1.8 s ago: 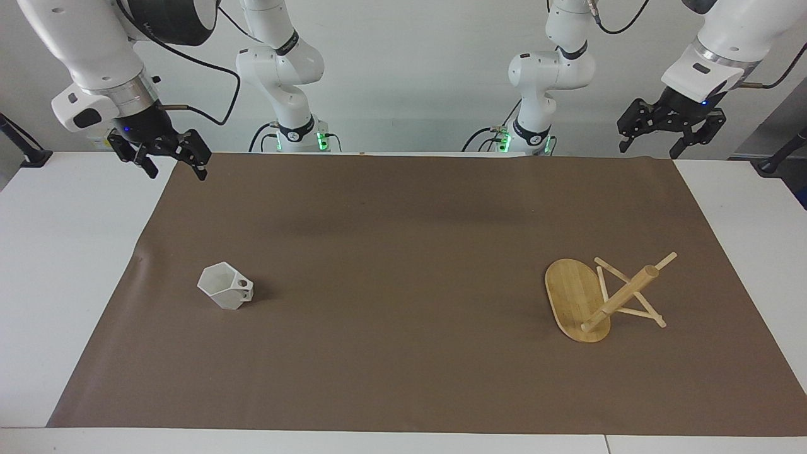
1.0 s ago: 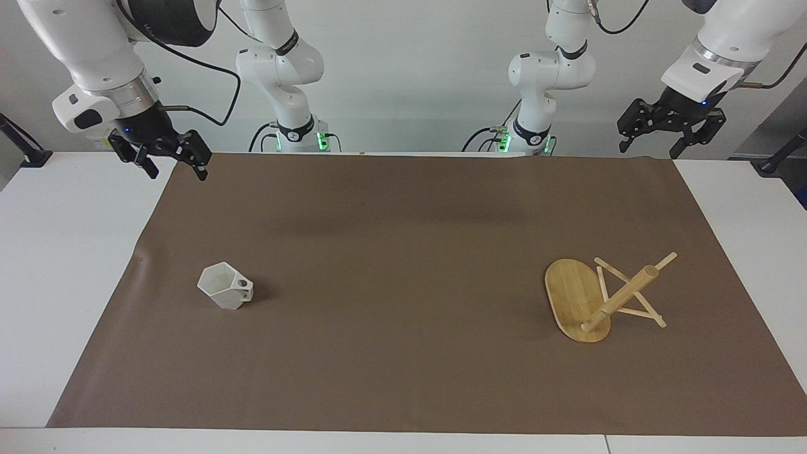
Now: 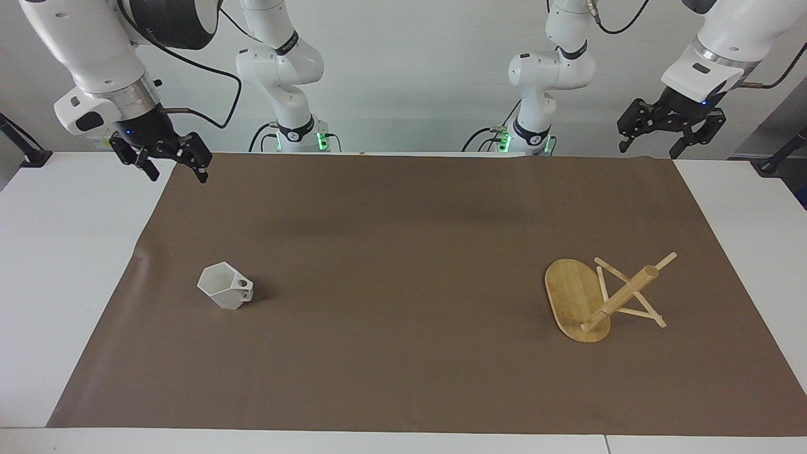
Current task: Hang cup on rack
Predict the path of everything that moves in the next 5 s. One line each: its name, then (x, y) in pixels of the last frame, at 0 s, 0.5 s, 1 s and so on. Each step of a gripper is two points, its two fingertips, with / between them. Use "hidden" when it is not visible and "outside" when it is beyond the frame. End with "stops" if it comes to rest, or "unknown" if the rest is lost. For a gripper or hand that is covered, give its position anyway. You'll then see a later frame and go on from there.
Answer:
robot's right gripper: (157, 178)/(203, 180) (157, 179)/(202, 180) (156, 187)/(202, 188) (172, 214)/(215, 215) (183, 250)/(224, 250) (177, 260)/(217, 262) (181, 270)/(219, 272) (185, 278)/(222, 280) (187, 280)/(223, 283) (186, 283)/(221, 285) (191, 287)/(221, 288)

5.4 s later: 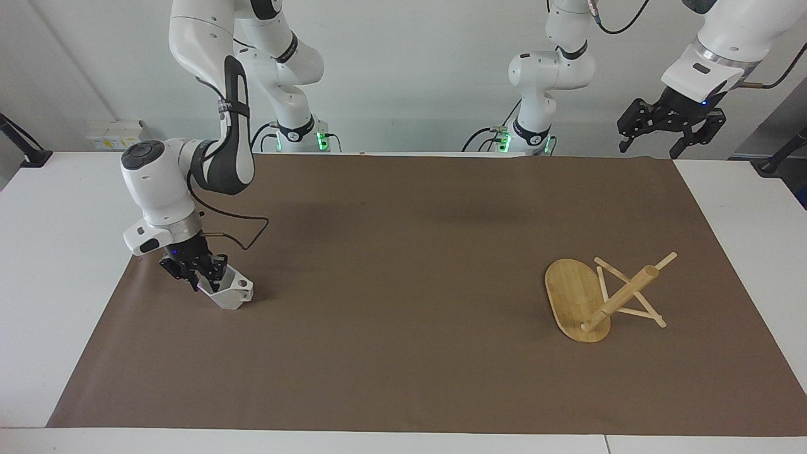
white faceted cup: (226, 286) (228, 287) (228, 288) (227, 286) (226, 281) (224, 274) (221, 262) (218, 241) (216, 216) (222, 208) (246, 205)
robot's right gripper: (197, 289)/(217, 290) (206, 290)/(209, 290) (206, 290)/(209, 290) (206, 290)/(208, 290) (203, 285)/(205, 285) (199, 279)/(201, 279) (196, 269)/(198, 268) (191, 249)/(194, 249) (189, 220)/(191, 220) (195, 214)/(197, 213) (218, 213)/(221, 213)

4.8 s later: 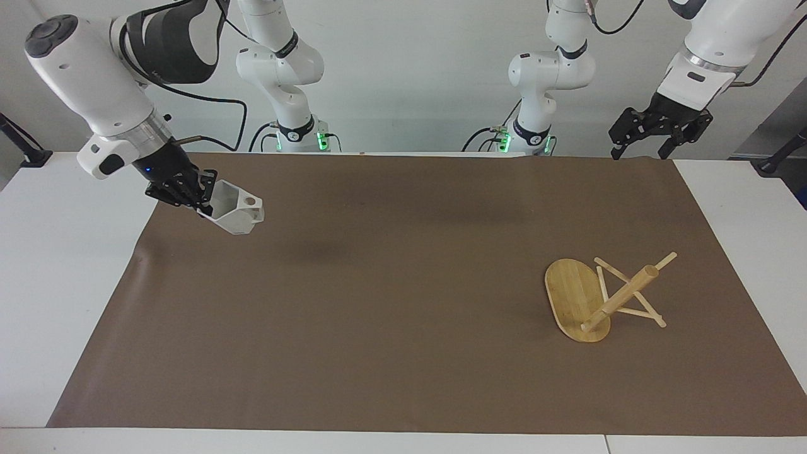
white faceted cup: (233, 207) (261, 203) (305, 194) (350, 176) (384, 162) (408, 155) (429, 151) (453, 147) (479, 143) (489, 141) (488, 141)
robot's left gripper: (619, 155)/(663, 154) (618, 155)/(663, 154) (618, 155)/(663, 154) (618, 155)/(662, 154) (616, 155)/(660, 154) (611, 156)/(654, 154) (586, 157)/(620, 149) (570, 164)/(582, 143) (559, 164)/(555, 134) (536, 160)/(530, 127) (525, 166)/(516, 131)
robot's right gripper: (207, 214)/(209, 214) (236, 212)/(239, 211) (281, 204)/(283, 203) (324, 186)/(326, 185) (363, 170)/(365, 170) (386, 164)/(388, 163) (405, 161)/(407, 160) (428, 158)/(430, 157) (459, 156)/(461, 155) stops

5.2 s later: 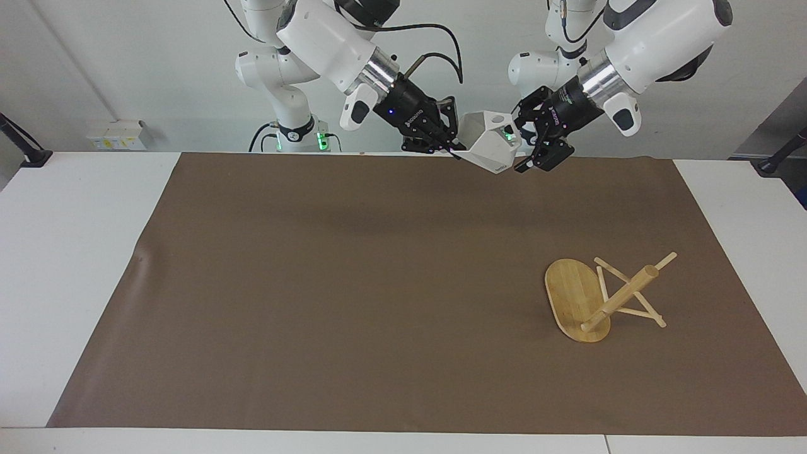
robot's left gripper: (519, 168)/(510, 133) (507, 172)/(497, 136) (504, 170)/(493, 135) (510, 173)/(496, 138) (508, 173)/(493, 138) (503, 177)/(487, 142) (504, 175)/(487, 141) (503, 175)/(487, 140) (502, 174)/(487, 145) (501, 172)/(487, 146) (512, 176)/(496, 150)

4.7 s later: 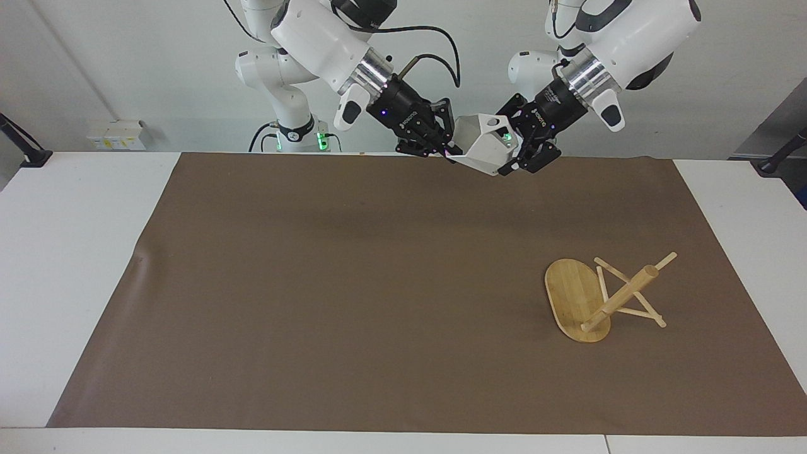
white faceted cup: (483, 144) (494, 152) (507, 193) (525, 252) (537, 268) (555, 257) (576, 252) (588, 253) (595, 256) (602, 258) (606, 262)
robot's left gripper: (502, 172)/(488, 146) (515, 178)/(498, 152) (531, 207)/(508, 183) (555, 252)/(530, 233) (567, 259)/(540, 241) (584, 248)/(555, 231) (600, 237)/(571, 224) (615, 238)/(584, 226) (622, 239)/(592, 228) (631, 244)/(600, 234) (629, 246)/(599, 237)
robot's right gripper: (457, 159)/(461, 156) (441, 164)/(472, 142) (439, 164)/(473, 139) (424, 173)/(460, 149) (395, 189)/(435, 166) (338, 201)/(380, 184) (271, 210)/(316, 199) (230, 207)/(276, 201) (208, 204)/(253, 202) (202, 191)/(246, 193) (192, 182)/(237, 185)

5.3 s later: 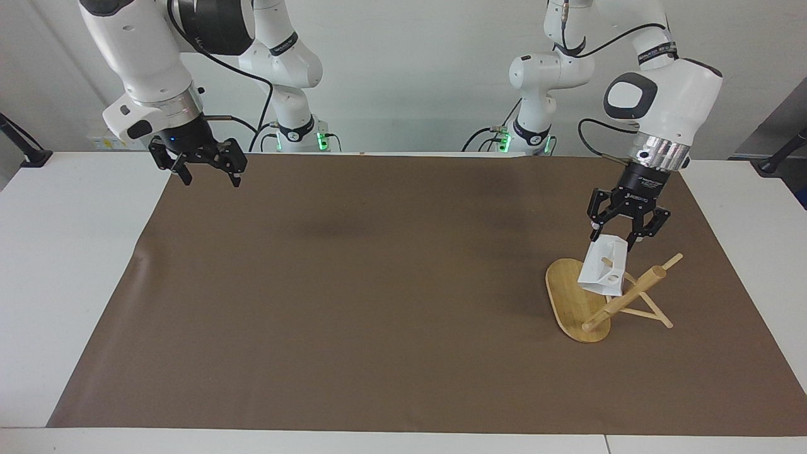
white faceted cup: (604, 265) (604, 265) (604, 278) (604, 298) stops
robot's left gripper: (628, 248)/(598, 239) (627, 248)/(597, 240) (630, 248)/(596, 238) (637, 247)/(595, 234) (634, 242)/(591, 226) (630, 225)/(593, 202) (629, 214)/(603, 188) (620, 208)/(614, 183) (610, 202)/(632, 186) (622, 185)/(666, 183) (619, 166)/(666, 170)
robot's right gripper: (191, 182)/(236, 184) (180, 181)/(226, 181) (175, 180)/(221, 181) (168, 179)/(213, 181) stops

